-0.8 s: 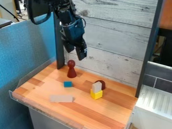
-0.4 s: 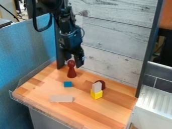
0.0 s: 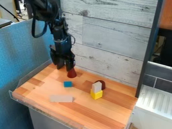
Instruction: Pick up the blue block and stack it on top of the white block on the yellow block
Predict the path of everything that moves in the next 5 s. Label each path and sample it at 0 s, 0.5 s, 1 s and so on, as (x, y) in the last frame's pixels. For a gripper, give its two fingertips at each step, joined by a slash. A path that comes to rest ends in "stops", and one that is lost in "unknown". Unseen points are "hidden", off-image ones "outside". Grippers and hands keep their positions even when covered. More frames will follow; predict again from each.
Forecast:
blue block: (68, 84) (68, 84) (68, 84) (68, 84) (68, 84) (70, 83) (77, 74) (86, 71) (93, 73) (94, 76) (95, 77)
black robot gripper: (55, 64)/(68, 71) (54, 72)/(69, 75) (61, 76)/(77, 78) (62, 77)/(77, 80) (62, 81)/(75, 83) (64, 82)/(74, 84) (72, 74)/(81, 76) (81, 71)/(91, 73) (87, 72)/(97, 75) (88, 75)/(98, 77) (89, 76)/(99, 79)

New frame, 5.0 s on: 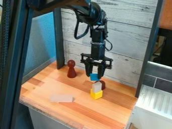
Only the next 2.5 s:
blue block: (95, 77) (94, 78) (94, 80) (95, 82) stops
black robot gripper: (89, 76)/(99, 79) (88, 77)/(99, 80) (88, 78)/(98, 81) (88, 80)/(99, 83) (88, 79)/(102, 83) (88, 79)/(104, 83)

